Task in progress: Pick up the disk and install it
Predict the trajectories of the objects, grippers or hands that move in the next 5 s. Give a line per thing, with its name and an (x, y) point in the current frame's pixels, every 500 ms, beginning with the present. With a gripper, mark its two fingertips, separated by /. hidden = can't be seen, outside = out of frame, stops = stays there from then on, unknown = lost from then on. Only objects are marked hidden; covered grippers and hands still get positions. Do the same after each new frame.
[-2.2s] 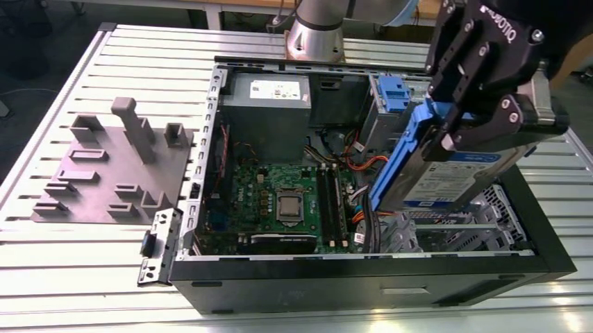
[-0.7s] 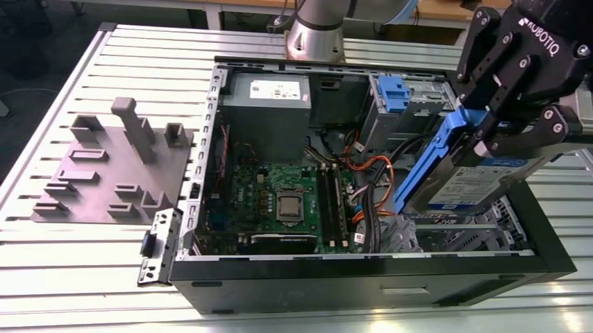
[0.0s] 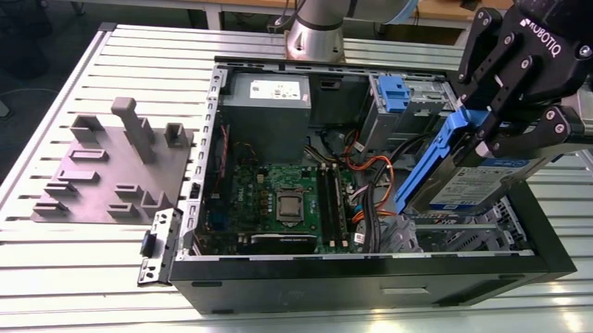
hard disk in blue caddy: (479, 167) (479, 167) (479, 167) (487, 169) (492, 171) (495, 175) (494, 177) (491, 181) (485, 187) (470, 200) (454, 213)
gripper: (456, 136)/(465, 160) (456, 136)/(465, 160) (457, 136)/(466, 160) (466, 137)/(476, 160) (472, 140)/(482, 163) (473, 144)/(483, 166) (473, 147)/(483, 170) (470, 152)/(479, 175) stops

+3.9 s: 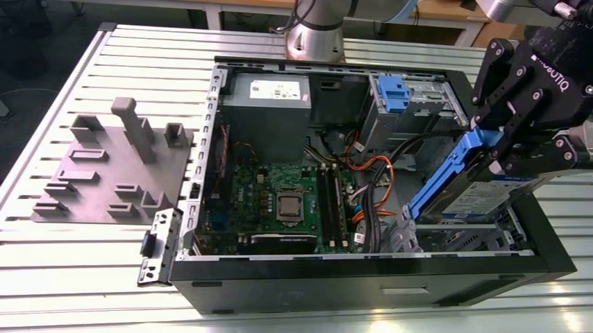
hard disk in blue caddy: (488, 184) (473, 197) (457, 210) (442, 223) (433, 231) stops
gripper: (470, 153)/(479, 175) (470, 153)/(479, 175) (468, 150)/(481, 178) (465, 154)/(477, 182) (461, 159)/(472, 187) (457, 164)/(468, 192) (453, 169)/(463, 196) (449, 174)/(459, 201) (445, 179)/(454, 205) (446, 185)/(452, 200) (449, 192)/(449, 193)

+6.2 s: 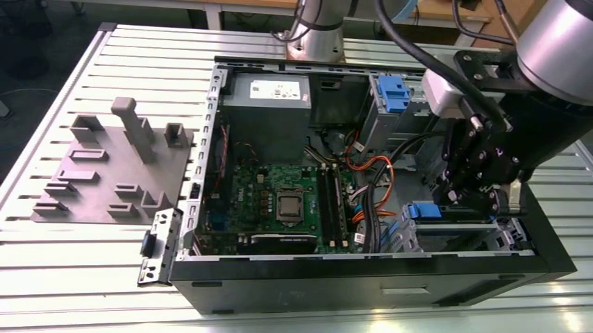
gripper: (443, 199)/(443, 200) (441, 201)/(442, 202) (441, 202)/(441, 202) (441, 202)/(441, 203) (441, 202)/(441, 203) (442, 202)/(442, 203) (451, 202)/(451, 203) (451, 202)/(451, 203) (453, 200)/(453, 201) (455, 200)/(455, 200) (459, 200)/(460, 200)

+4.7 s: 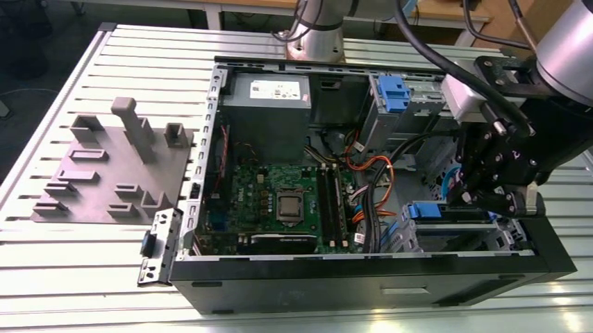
gripper: (456, 200)/(457, 200) (461, 200)/(461, 200) (464, 200)/(464, 200) (466, 200)/(466, 200) (466, 200)/(466, 200) (468, 200)/(469, 200) (476, 200)/(476, 200) (482, 200)/(482, 200) stops

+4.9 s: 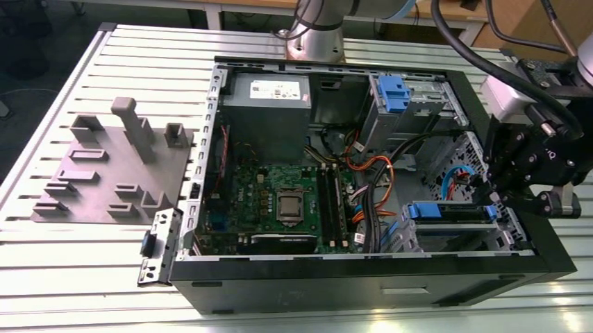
gripper: (483, 200)/(483, 200) (491, 200)/(491, 200) (497, 200)/(497, 200) (500, 197)/(500, 198) (498, 193)/(498, 193) (495, 187)/(495, 187) (493, 182)/(493, 182) (492, 179)/(492, 179) (490, 176)/(490, 176) stops

